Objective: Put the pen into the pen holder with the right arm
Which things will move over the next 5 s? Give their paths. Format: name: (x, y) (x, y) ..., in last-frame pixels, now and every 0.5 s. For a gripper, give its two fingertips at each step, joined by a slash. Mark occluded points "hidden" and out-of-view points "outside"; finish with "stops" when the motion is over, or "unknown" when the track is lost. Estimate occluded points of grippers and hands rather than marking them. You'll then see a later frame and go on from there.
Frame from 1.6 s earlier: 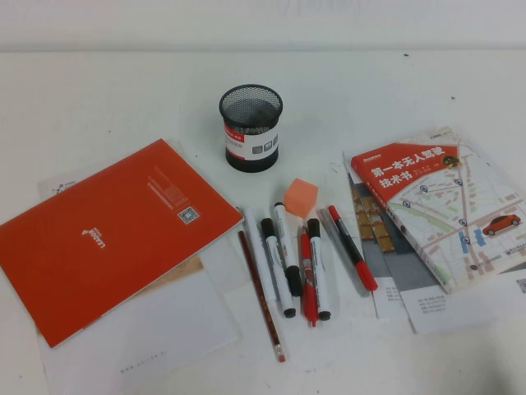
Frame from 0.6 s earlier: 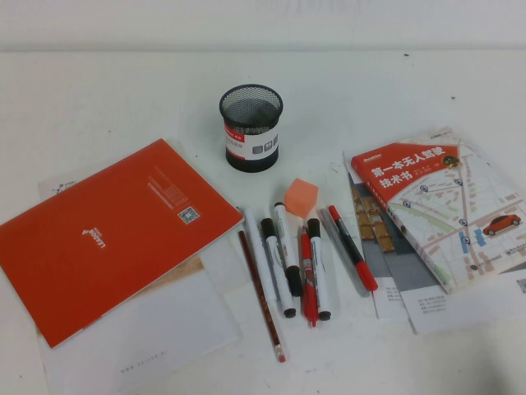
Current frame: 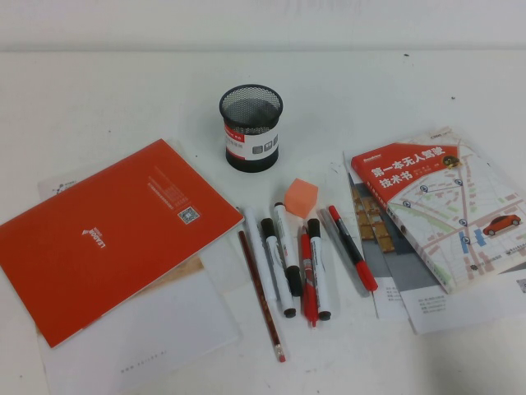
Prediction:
robot's right gripper: outside outside (524, 260)/(524, 260) (416, 229)/(416, 229) (380, 219)/(380, 219) (350, 239)/(358, 235) (337, 233)/(350, 226) (338, 236)/(355, 228) (340, 231)/(350, 226) (338, 234)/(361, 222) (334, 213)/(353, 203)

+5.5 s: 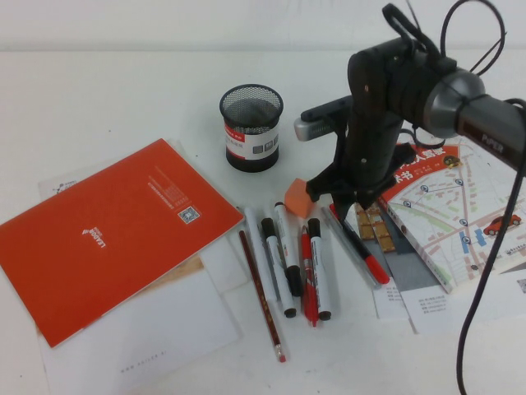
red and black marker pen: (359, 244) (350, 213) (340, 182) (330, 151) (276, 87) (246, 57) (251, 80) (256, 102) (258, 111) stops
robot's right gripper: (342, 212)/(361, 204) (341, 224)/(351, 219) (330, 169)/(335, 167) (325, 122)/(331, 121) (267, 35)/(273, 34) (243, 47)/(248, 45) (244, 11)/(258, 10) (331, 24)/(331, 24) (513, 142)/(513, 142) outside outside

